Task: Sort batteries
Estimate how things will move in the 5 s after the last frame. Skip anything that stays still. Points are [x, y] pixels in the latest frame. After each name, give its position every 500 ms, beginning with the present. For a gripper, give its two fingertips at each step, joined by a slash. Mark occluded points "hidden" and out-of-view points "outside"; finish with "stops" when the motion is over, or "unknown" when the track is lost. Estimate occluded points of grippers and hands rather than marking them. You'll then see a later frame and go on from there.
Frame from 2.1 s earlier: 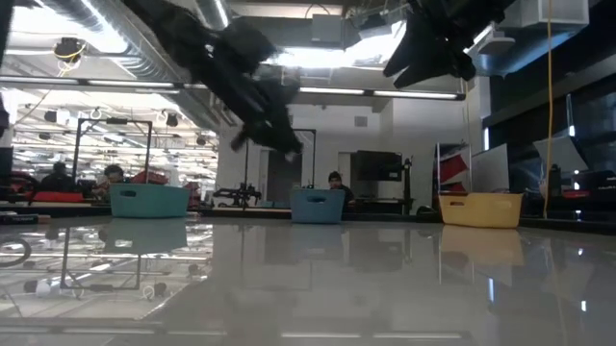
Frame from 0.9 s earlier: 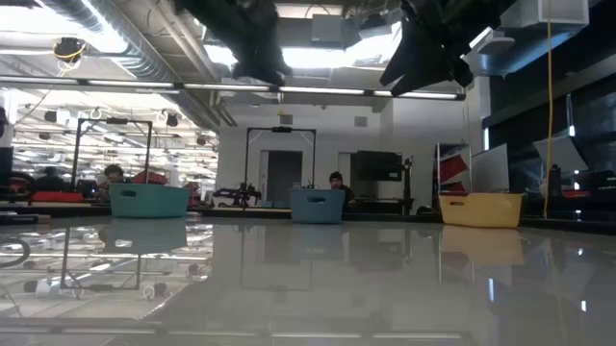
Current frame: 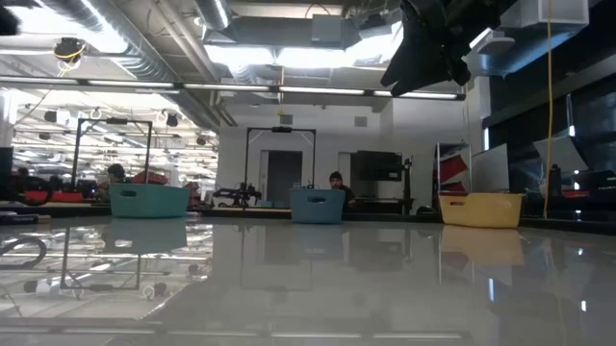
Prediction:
robot's left gripper: outside outside outside outside outside outside outside outside outside outside [56, 129]/[6, 129]

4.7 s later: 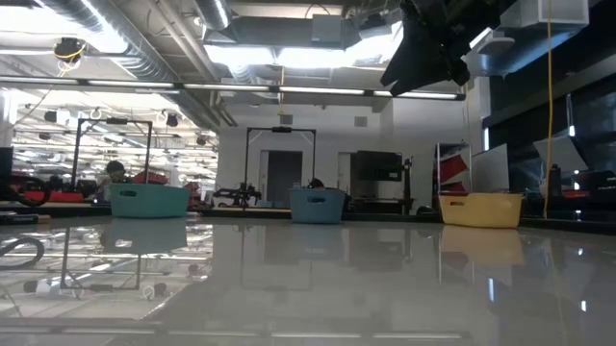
robot's left gripper: outside [141, 111]/[118, 105] [294, 144]/[304, 141] [321, 169]/[333, 167] [319, 152]/[334, 148] [257, 111]/[261, 102] [226, 89]/[233, 71] stops
robot's right gripper: [384, 83]/[392, 93] [384, 83]/[392, 93] [383, 83]/[392, 93] [384, 82]/[394, 95] [384, 83]/[393, 94] [471, 75]/[473, 100] outside outside outside outside outside

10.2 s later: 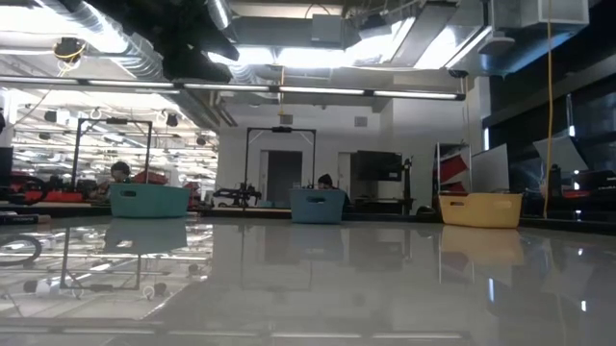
black and copper battery: hidden hidden hidden [494, 232] [457, 228] [437, 227] [424, 225] [418, 224] [414, 224] stops
black and copper battery: hidden hidden hidden hidden hidden hidden hidden hidden [520, 248] [471, 243] [439, 239]
robot's left gripper: [230, 80]/[239, 61] [232, 78]/[241, 59] [238, 67]/[247, 43] [237, 62]/[244, 34] [233, 67]/[240, 39] [233, 67]/[240, 39] [232, 68]/[240, 40] [232, 68]/[240, 38] [233, 68]/[239, 40] [233, 68]/[240, 41] [231, 72]/[238, 45]
robot's right gripper: outside outside outside outside outside outside outside [536, 109]/[532, 113] outside outside outside

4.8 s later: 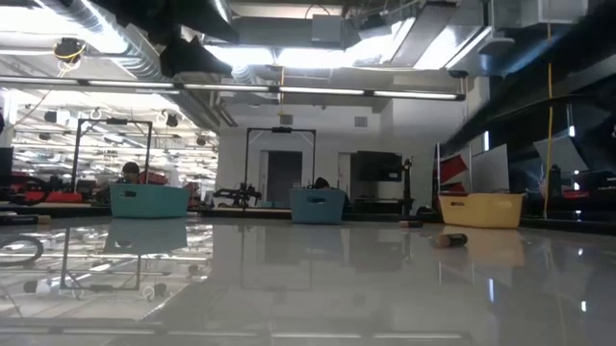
black and copper battery: [449, 240] [426, 238] [405, 235] [394, 234] [387, 234] [384, 234] stops
black and copper battery: hidden hidden hidden [343, 228] [308, 226] [263, 223] [217, 219] [199, 218] [201, 219] [198, 216] [195, 171]
robot's left gripper: [231, 71]/[238, 44] [231, 71]/[238, 45] [231, 71]/[237, 44] [230, 72]/[239, 42] [203, 115]/[218, 90] [205, 158]/[224, 140] [193, 217]/[222, 212] [186, 226]/[207, 227] [198, 225]/[205, 228] [202, 223]/[203, 223] [199, 170]/[201, 169]
robot's right gripper: outside outside [571, 150]/[571, 151] [368, 143]/[369, 143] [381, 156]/[387, 160] [378, 143]/[387, 149] [356, 108]/[359, 117] [354, 105]/[359, 115] [350, 100]/[356, 111] stops

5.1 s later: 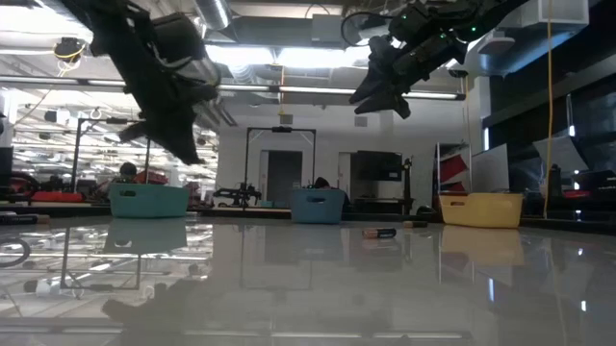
black and copper battery: [379, 234] [379, 234] [379, 234] [379, 234] [379, 234] [379, 234] [379, 234] [379, 234] [379, 234] [379, 234] [337, 198]
black and copper battery: [194, 161] [157, 164] hidden hidden hidden hidden hidden hidden hidden hidden hidden
robot's left gripper: [192, 164]/[194, 163] [157, 166]/[159, 165] [138, 171]/[150, 170] [188, 155]/[200, 148] [259, 100]/[260, 92] [317, 109]/[317, 97] [321, 172]/[323, 166] [356, 181]/[370, 175] [373, 231]/[394, 228] [359, 252]/[361, 252] [368, 213]/[371, 213]
robot's right gripper: [351, 101]/[355, 111] [350, 100]/[355, 110] [350, 100]/[355, 110] [351, 101]/[356, 111] [365, 116]/[370, 126] [413, 159]/[415, 167] [441, 168]/[442, 173] [475, 170]/[472, 171] [479, 145]/[473, 147] [478, 139]/[472, 141] [477, 139]/[472, 141]

